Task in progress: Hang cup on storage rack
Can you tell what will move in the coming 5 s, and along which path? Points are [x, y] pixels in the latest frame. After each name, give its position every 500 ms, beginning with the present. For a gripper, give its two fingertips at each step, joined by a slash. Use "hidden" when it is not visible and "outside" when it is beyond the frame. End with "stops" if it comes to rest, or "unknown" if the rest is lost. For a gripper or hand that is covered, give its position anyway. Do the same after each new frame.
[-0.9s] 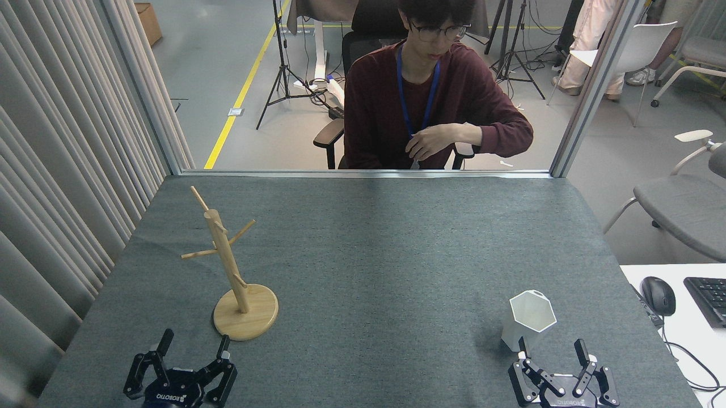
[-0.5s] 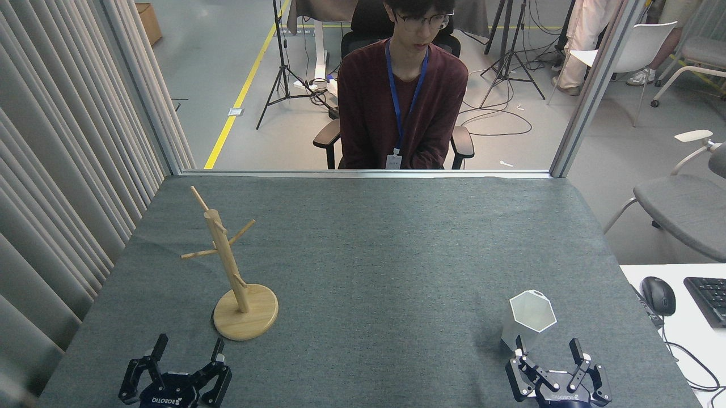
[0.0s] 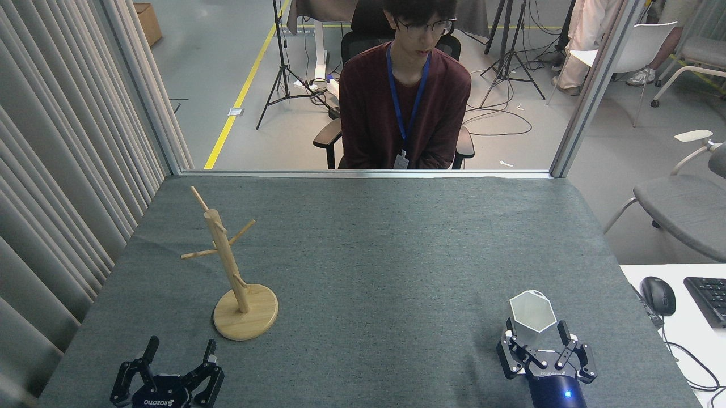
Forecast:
white hexagonal cup: [528, 321] [526, 314] [529, 314] [532, 315] [528, 312] [535, 281] [445, 272] [370, 302] [345, 315] [338, 325] [338, 340]
robot's left gripper: [160, 336]/[212, 338] [160, 337]/[212, 339] [160, 337]/[211, 339] [155, 338]/[207, 339] [151, 338]/[204, 339] [155, 327]/[207, 330] [283, 318]/[327, 342] [309, 321]/[353, 350] [315, 320]/[360, 351] [323, 326]/[368, 359] [326, 327]/[368, 358]
robot's right gripper: [557, 321]/[510, 320] [547, 314]/[502, 314] [549, 315]/[504, 315] [558, 315]/[512, 314] [552, 303]/[509, 303] [540, 273]/[514, 273] [453, 246]/[423, 250] [375, 285]/[343, 297] [351, 295]/[318, 310] [341, 304]/[306, 320] [344, 323]/[308, 341]

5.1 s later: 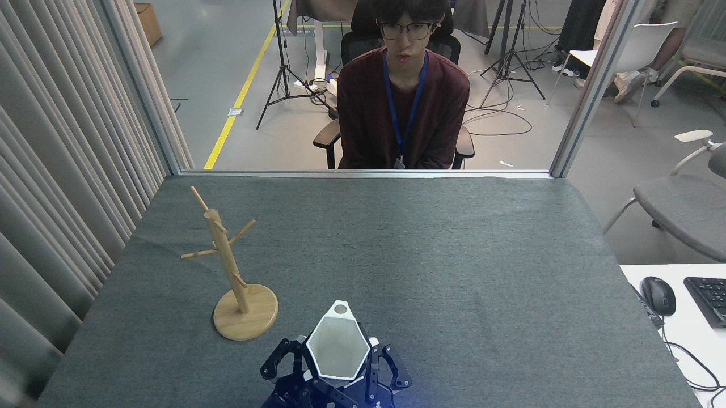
white hexagonal cup: [338, 343] [336, 341] [335, 341] [270, 324] [166, 305] [173, 288] [188, 279] [207, 282] stops
robot's left gripper: [337, 329]/[362, 347] [339, 330]/[358, 344] [339, 329]/[359, 344] [273, 314]/[295, 323] [149, 297]/[175, 297] [151, 279]/[176, 281] [172, 269]/[195, 274] [187, 276]/[235, 290] [184, 304]/[232, 317] [166, 329]/[218, 331] [173, 329]/[224, 330]
robot's right gripper: [345, 324]/[308, 343] [359, 322]/[303, 350] [464, 265]/[410, 263] [524, 326]/[475, 321] [520, 324]/[471, 321] [521, 322]/[471, 319] [520, 318]/[470, 316] [521, 319]/[472, 317] [520, 319]/[471, 317] [525, 320]/[475, 320] [535, 340]/[483, 341]

